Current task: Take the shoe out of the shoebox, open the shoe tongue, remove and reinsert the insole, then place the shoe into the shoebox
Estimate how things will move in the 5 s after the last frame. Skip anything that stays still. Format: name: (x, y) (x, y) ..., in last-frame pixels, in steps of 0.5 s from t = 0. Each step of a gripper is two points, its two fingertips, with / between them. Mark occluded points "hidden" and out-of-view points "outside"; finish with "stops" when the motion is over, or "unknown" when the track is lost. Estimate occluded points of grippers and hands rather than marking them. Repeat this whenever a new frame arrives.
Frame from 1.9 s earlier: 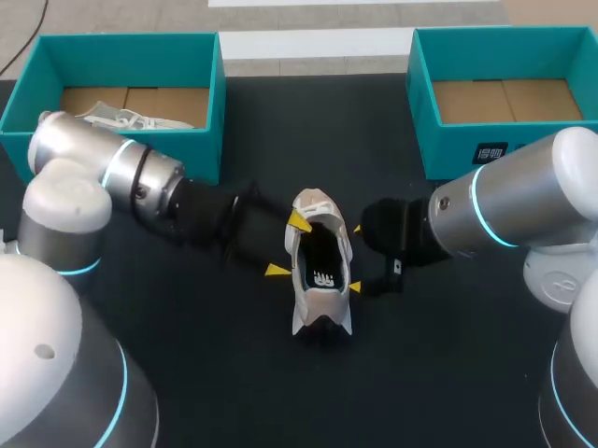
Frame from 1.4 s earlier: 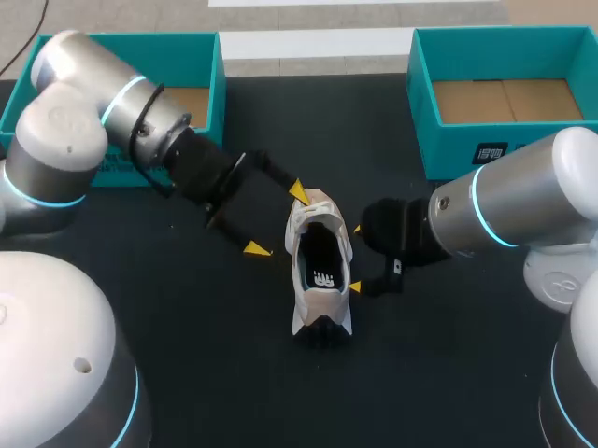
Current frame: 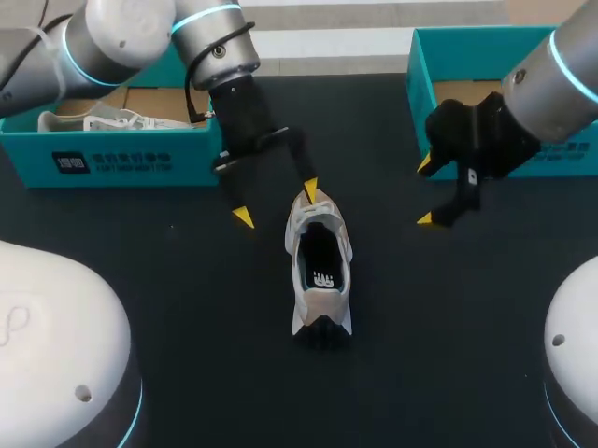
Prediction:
robot's left gripper: (308, 208)/(255, 230) (308, 208)/(256, 230) (305, 214)/(250, 222) (303, 216)/(287, 217) (299, 231)/(298, 231) (313, 256)/(312, 256) (321, 272)/(320, 272) (319, 276)/(319, 276) (324, 274)/(323, 274) (320, 295)/(319, 295) (329, 292)/(328, 292)
robot's right gripper: (423, 227)/(422, 181) (455, 207)/(448, 159) (461, 204)/(454, 155) stops

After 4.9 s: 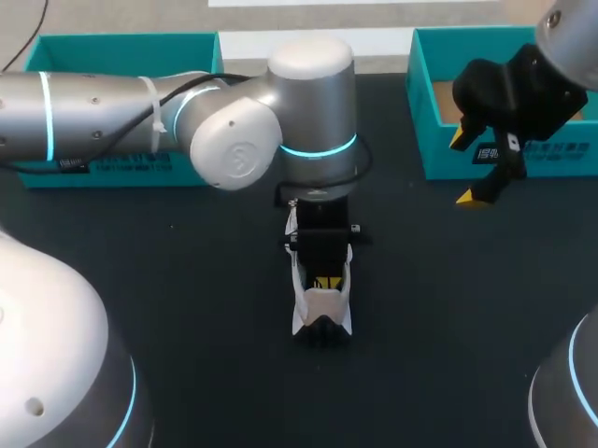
robot's left gripper: (329, 290)/(329, 290) (324, 308)/(323, 308) (329, 296)/(328, 296) (323, 261)/(322, 261) (327, 257)/(311, 258) (338, 256)/(289, 256) (339, 247)/(289, 249) (342, 241)/(291, 243) (335, 219)/(283, 222) (322, 213)/(298, 214) (325, 230)/(304, 230)

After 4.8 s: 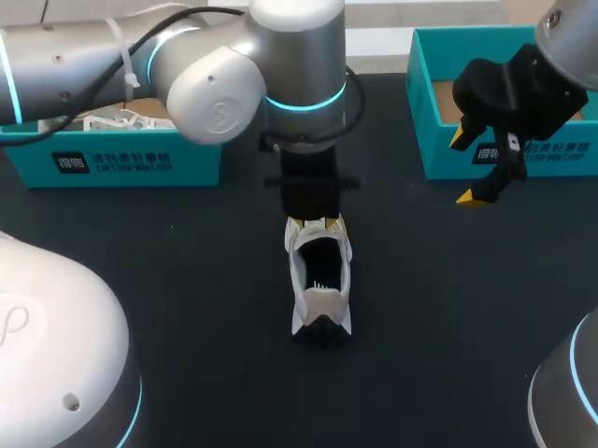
robot's left gripper: (325, 226)/(304, 226) (325, 228)/(304, 227) (324, 237)/(304, 234) (323, 243)/(302, 241) (328, 251)/(308, 250) (325, 227)/(284, 240) (323, 224)/(276, 245) (311, 242)/(278, 282) (306, 260)/(299, 309) (311, 288)/(311, 315) (323, 297)/(324, 326)

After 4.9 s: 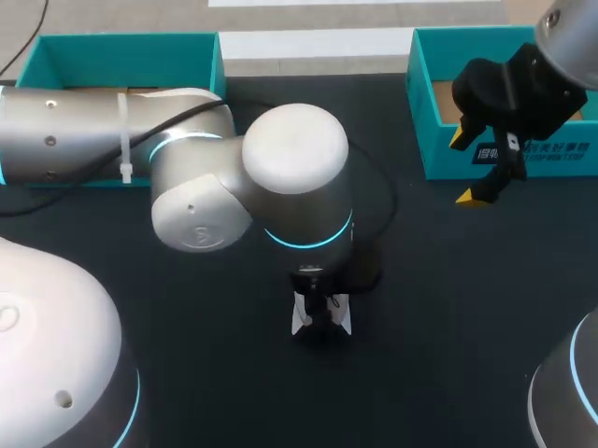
beige sneaker: (320, 265) (320, 265) (319, 265) (314, 257) (302, 232) (281, 191) (275, 172) (241, 130) (194, 89) (141, 59) (88, 36)
robot's left gripper: (322, 295)/(323, 324) (324, 303)/(326, 334) (323, 308)/(325, 334) (318, 323)/(319, 333) (305, 304)/(306, 312) (280, 259)/(281, 266) (274, 236)/(274, 244) (252, 200)/(252, 207) (191, 143)/(191, 149) (128, 109)/(127, 114) (74, 82)/(72, 87)

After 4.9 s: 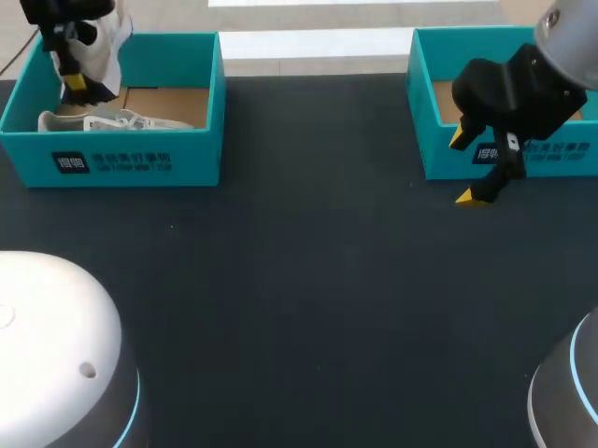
beige sneaker: (93, 39) (71, 21) (67, 17) (64, 14) (51, 5) (58, 4) (71, 8) (82, 24) (87, 40) (97, 42) (106, 52)
robot's left gripper: (82, 87)/(81, 91) (52, 62)/(50, 67) (50, 57)/(49, 61) (46, 54)/(44, 59) (32, 41)/(30, 45) (5, 36)/outside (7, 29)/outside (7, 32)/outside (7, 39)/outside (17, 43)/(8, 42) (29, 54)/(21, 53)

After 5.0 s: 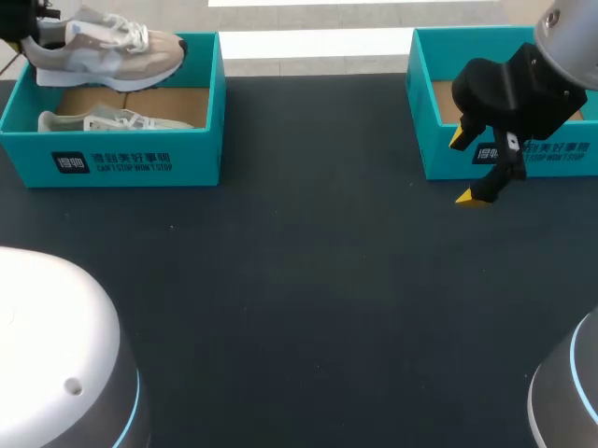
beige sneaker: (106, 52) (113, 62) (120, 72) (127, 82) (131, 89) stops
robot's left gripper: (29, 54)/(21, 53) (39, 62)/(31, 61) (48, 76)/(40, 75) (57, 82)/(49, 81) (62, 97)/(54, 96) (72, 98)/(50, 94) (76, 88)/(47, 85) (70, 78)/(29, 75) (68, 87)/(22, 82) (66, 105)/(20, 103) (59, 125)/(20, 124)

